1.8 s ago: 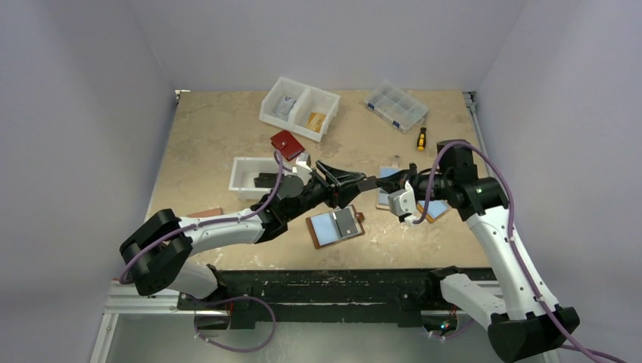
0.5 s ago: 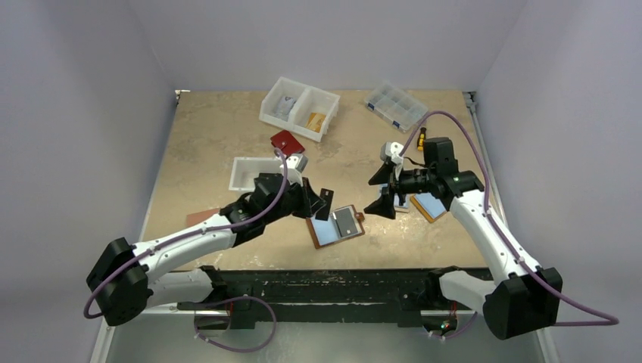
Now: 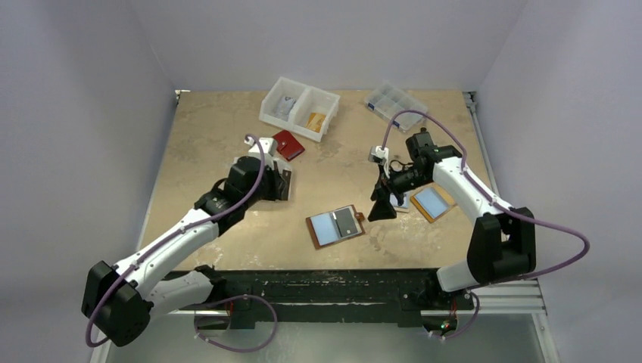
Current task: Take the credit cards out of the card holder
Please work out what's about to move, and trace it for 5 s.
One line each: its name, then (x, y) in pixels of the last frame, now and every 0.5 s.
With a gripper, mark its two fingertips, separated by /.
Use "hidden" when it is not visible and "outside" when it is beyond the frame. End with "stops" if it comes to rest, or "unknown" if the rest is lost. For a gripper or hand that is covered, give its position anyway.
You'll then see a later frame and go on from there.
black credit card: (285, 185) (265, 173) (263, 172) (268, 180) hidden hidden hidden hidden (268, 180) stops
robot's left gripper: (284, 182)/(285, 182) (265, 172)/(266, 172) (262, 169)/(263, 169) (255, 174)/(262, 170) (235, 158)/(254, 151) (252, 159)/(267, 147) (318, 202)/(330, 197) (327, 217)/(333, 214) (330, 223)/(334, 221) (333, 225)/(338, 223) (334, 225)/(340, 223)
robot's right gripper: (368, 218)/(371, 198) (375, 216)/(381, 194) (376, 215)/(382, 193) (376, 215)/(382, 193) (377, 215)/(383, 193) (378, 213)/(380, 188) (363, 221)/(361, 210) (355, 212)/(355, 211) (351, 216)/(351, 216) stops

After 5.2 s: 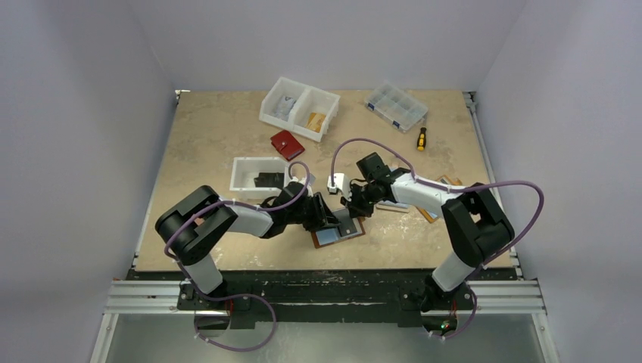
black credit card: (345, 222) (345, 222) (344, 224) (343, 224) (342, 225) (341, 225) (338, 225) (334, 225) (330, 226) (325, 226) (329, 230)
robot's left gripper: (335, 225)/(340, 223) (335, 225)/(339, 223) (335, 225)/(336, 225) (334, 226)/(334, 225) (333, 226)/(334, 226) (333, 226)/(334, 226) (333, 226)/(336, 225) (330, 228)/(331, 227) (318, 225)/(319, 225) (317, 226)/(318, 226) (323, 230)/(324, 230)

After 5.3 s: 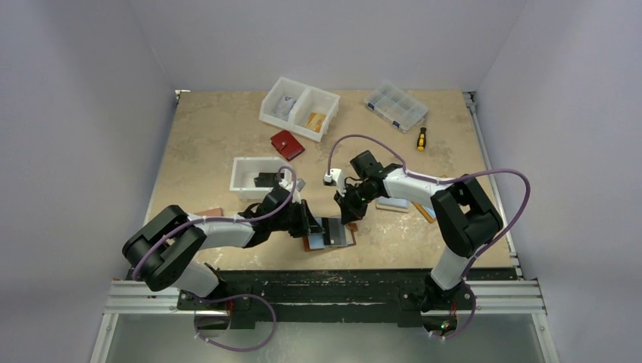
black credit card: (330, 232) (321, 231) (312, 227) (314, 222) (319, 224) (323, 226) (326, 228) (326, 229) (323, 228) (301, 198) (281, 173)
robot's left gripper: (323, 231)/(324, 231) (313, 229)/(314, 229) (303, 226)/(304, 226) (309, 218)/(309, 218) (316, 221)/(317, 221) (319, 219)/(319, 219) (312, 216)/(323, 218) (320, 221)/(327, 224) (326, 227)/(327, 227) (297, 199)/(297, 199) (279, 172)/(280, 172)
robot's right gripper: (343, 221)/(343, 221) (344, 219)/(344, 219) (341, 223)/(343, 215) (337, 227)/(334, 209) (333, 217)/(328, 201) (327, 222)/(326, 220) (329, 226)/(329, 226) (330, 226)/(330, 226) (332, 229)/(328, 220) (357, 207)/(357, 189) (356, 211)/(357, 192)

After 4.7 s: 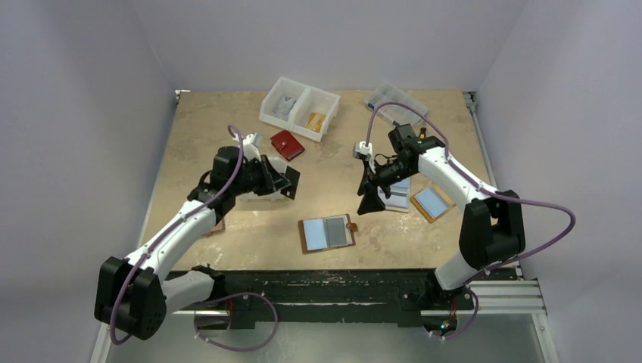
black credit card: (290, 183) (276, 173) (265, 171) (267, 173) (271, 178) stops
robot's left gripper: (289, 182)/(290, 182) (271, 173)/(272, 173) (266, 170)/(267, 170) (266, 172)/(269, 170) (244, 173)/(256, 168) (228, 163)/(255, 153) (274, 195)/(293, 191) (300, 231)/(325, 237) (313, 238)/(338, 251) (317, 233)/(342, 249) (329, 232)/(352, 246)
robot's right gripper: (357, 212)/(358, 194) (356, 211)/(357, 193) (358, 210)/(359, 192) (358, 210)/(360, 191) (359, 210)/(360, 191) (366, 219)/(365, 195) (370, 226)/(368, 202) (369, 225)/(369, 202) (368, 220)/(369, 198) (376, 218)/(380, 197) (375, 220)/(379, 200)

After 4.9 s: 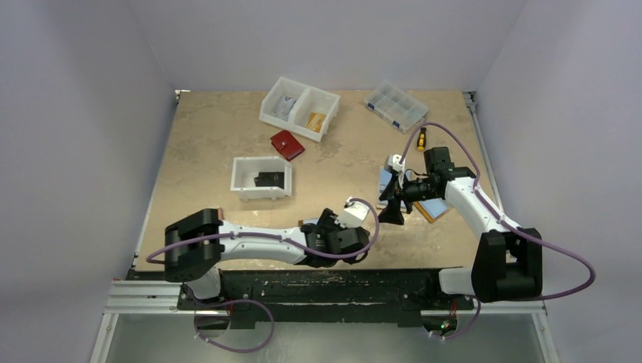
open brown card holder: (327, 234) (327, 234) (327, 234) hidden (320, 232) stops
robot's left gripper: (327, 231)/(351, 245) (332, 235)/(354, 248) (332, 232)/(348, 240) (332, 234)/(340, 238) (324, 233)/(326, 233) (302, 229)/(306, 228) (291, 229)/(305, 227) (291, 220)/(304, 219) (290, 220)/(304, 219) (291, 228)/(303, 227) (300, 230)/(308, 229)
robot's right gripper: (375, 219)/(379, 199) (376, 221)/(378, 202) (376, 222)/(378, 202) (376, 222)/(379, 203) (375, 223)/(376, 205) (356, 222)/(354, 207) (349, 225)/(348, 211) (341, 230)/(340, 223) (327, 221)/(328, 221) (321, 227)/(321, 227) (322, 232)/(322, 232)

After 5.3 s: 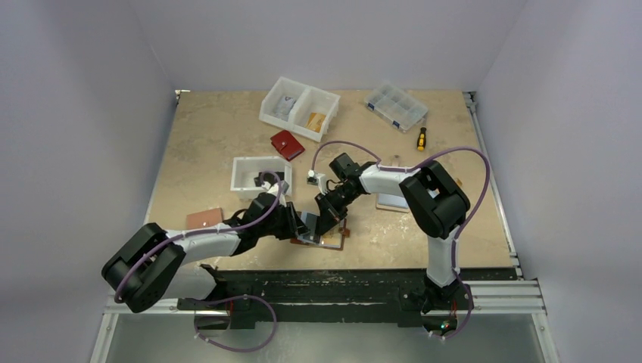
open brown card holder: (319, 231) (322, 231) (322, 220) (321, 209) (326, 205) (332, 209) (337, 210) (344, 212) (354, 216) (361, 220) (362, 222)
black credit card: (314, 229) (314, 229) (318, 219) (319, 209) (321, 204) (329, 208) (336, 209) (346, 210) (357, 213) (365, 214) (370, 210)
robot's left gripper: (306, 230)/(309, 230) (309, 231)/(310, 231) (311, 221)/(311, 221) (313, 212)/(314, 212) (315, 209)/(316, 209) (307, 221)/(308, 220) (304, 229)/(305, 229) (307, 220)/(309, 219) (296, 199)/(311, 199) (312, 207)/(325, 206) (338, 215)/(349, 215)
robot's right gripper: (321, 232)/(321, 232) (321, 231)/(323, 225) (327, 223)/(328, 219) (327, 218)/(327, 218) (327, 212)/(327, 212) (333, 213)/(333, 213) (341, 217)/(341, 217) (353, 218)/(353, 218) (363, 223)/(363, 223) (375, 221)/(375, 221) (377, 217)/(377, 217)

